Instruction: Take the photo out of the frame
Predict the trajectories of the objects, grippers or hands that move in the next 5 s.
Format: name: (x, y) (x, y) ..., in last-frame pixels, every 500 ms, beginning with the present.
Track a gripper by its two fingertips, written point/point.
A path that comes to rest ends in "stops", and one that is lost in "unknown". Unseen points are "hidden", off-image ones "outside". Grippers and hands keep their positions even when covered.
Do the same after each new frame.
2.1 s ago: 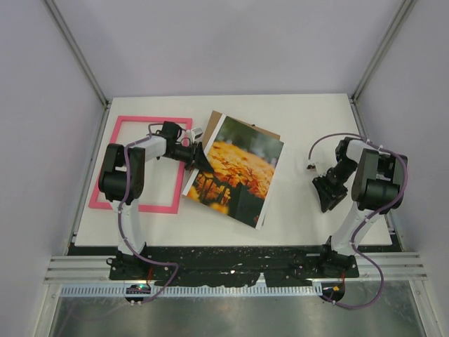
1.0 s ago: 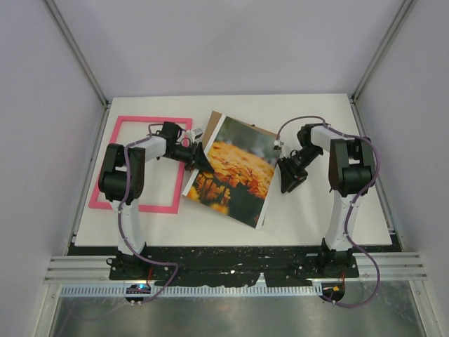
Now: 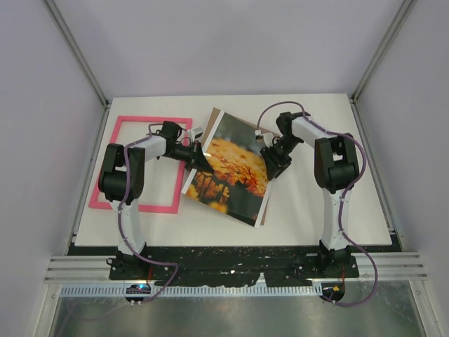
orange flower photo: (235, 167) (232, 165) (225, 158) (222, 155) (219, 152) (217, 150) (217, 150) (216, 150) stops
brown backing board: (234, 164) (232, 162) (224, 155) (220, 152) (216, 149) (214, 147) (213, 147) (213, 147) stops
robot's left gripper: (214, 172)/(214, 172) (211, 170)/(211, 169) (205, 166)/(205, 165) (200, 161)/(200, 160) (198, 159)/(198, 159) (198, 159)/(198, 158) (198, 158)/(198, 158) (197, 158)/(197, 157) stops
robot's right gripper: (268, 180)/(273, 178) (278, 164)/(284, 163) (261, 190)/(264, 178) (250, 210)/(249, 196) (242, 207)/(241, 195) (242, 203)/(242, 195) (243, 199)/(243, 193) (242, 194)/(243, 193) (247, 193)/(247, 192) (253, 201)/(253, 197) (247, 202)/(247, 195)

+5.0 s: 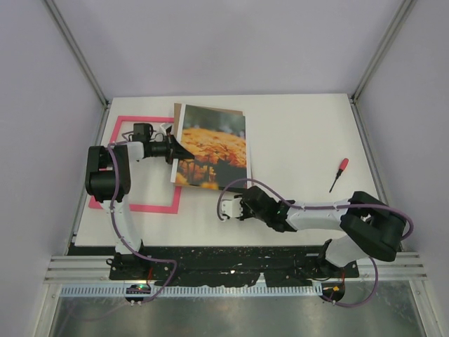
orange flower photo: (213, 148) (212, 147) (213, 148) (218, 152) (222, 155) (224, 157) stops
robot's right gripper: (247, 201)/(246, 194) (243, 192)/(243, 191) (243, 190)/(243, 190) (247, 195)/(247, 195) (248, 199)/(248, 198) (252, 206)/(252, 206) (260, 221)/(257, 210) (265, 163)/(270, 153) (270, 157)/(276, 156) (264, 178)/(269, 179) (262, 182)/(266, 184)

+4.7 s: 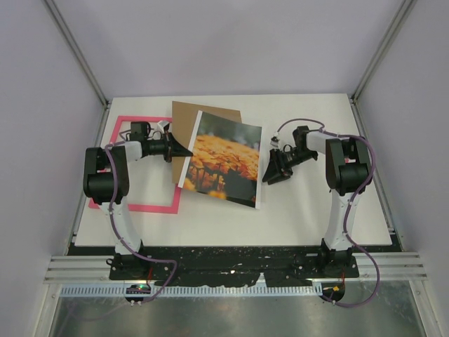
robot's right gripper: (263, 181)/(267, 183) (261, 181)/(265, 184) (260, 184)/(262, 185) (260, 183)/(260, 184) (258, 178)/(258, 178) (255, 170)/(255, 170) (249, 174)/(250, 173) (249, 172)/(250, 172) (248, 168)/(249, 167) (256, 174)/(259, 173) (257, 203)/(258, 189)

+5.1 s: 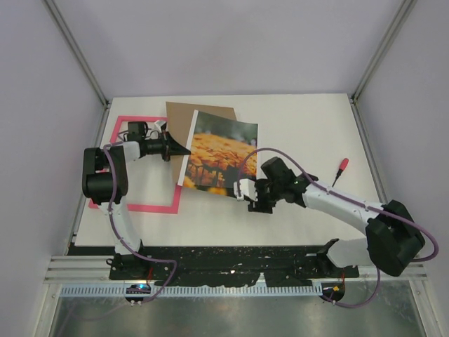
orange flower photo: (221, 154) (220, 152) (219, 151) (219, 151) (223, 153) (232, 157) (243, 163) (253, 168) (257, 169) (260, 171) (261, 173)
brown backing board: (203, 144) (201, 143) (200, 143) (200, 143) (201, 143) (201, 143) (200, 141) (197, 137) (189, 131) (179, 124) (173, 119)
robot's left gripper: (190, 153)/(190, 152) (188, 152)/(188, 152) (187, 151)/(187, 151) (187, 151)/(187, 151) (187, 151)/(187, 151) (187, 151)/(187, 151) (186, 151)/(186, 150) (183, 147)/(183, 147) (175, 146)/(175, 146) (168, 134)/(169, 133) (158, 135)/(159, 135)
robot's right gripper: (255, 209)/(254, 193) (251, 202)/(251, 187) (256, 196)/(256, 187) (254, 188)/(254, 187) (259, 191)/(259, 190) (273, 192)/(273, 192) (289, 198)/(290, 197) (301, 205)/(301, 204) (306, 207)/(306, 206) (308, 209)/(308, 209) (305, 219)/(306, 207)

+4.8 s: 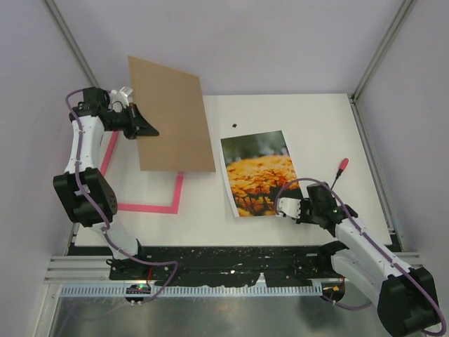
brown backing board: (172, 118) (176, 123) (186, 124) (195, 117) (196, 120) (191, 121) (187, 122) (183, 125) (181, 135) (180, 145) (182, 148)
robot's left gripper: (159, 133)/(159, 133) (160, 139)/(160, 138) (164, 142)/(165, 142) (171, 139)/(171, 139) (172, 140)/(172, 141) (169, 144)/(169, 144) (165, 144)/(165, 144) (161, 146)/(162, 146) (158, 145)/(158, 146) (154, 148)/(155, 146) (146, 148)/(147, 146)
robot's right gripper: (307, 214)/(308, 209) (300, 218)/(300, 203) (256, 173)/(258, 163) (243, 155)/(242, 154) (243, 149)/(241, 151) (235, 148)/(235, 145) (231, 153)/(233, 147) (217, 152)/(217, 150) (215, 149)/(215, 149) (214, 159)/(214, 159) (216, 161)/(216, 162)

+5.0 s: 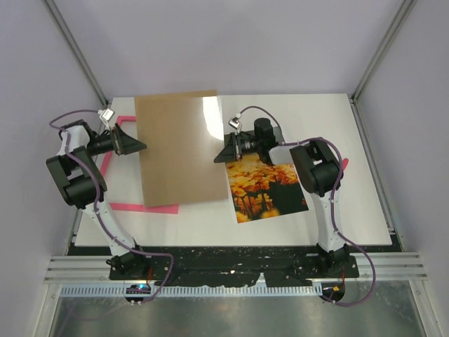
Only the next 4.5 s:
brown backing board: (182, 148) (189, 158) (178, 161) (166, 165) (157, 166) stops
robot's left gripper: (144, 147)/(146, 145) (135, 145)/(136, 143) (135, 145)/(137, 144) (135, 145)/(138, 146) (139, 150)/(141, 151) (132, 124)/(139, 135) (147, 136)/(162, 147) (122, 148)/(148, 156) (122, 170)/(148, 176) (125, 173)/(151, 180)
robot's right gripper: (216, 162)/(216, 162) (219, 168)/(219, 169) (206, 167)/(208, 168) (187, 173)/(198, 172) (192, 181)/(205, 173) (218, 158)/(232, 142) (260, 153)/(275, 133) (316, 152)/(341, 146) (323, 157)/(348, 154) (323, 160)/(349, 156)

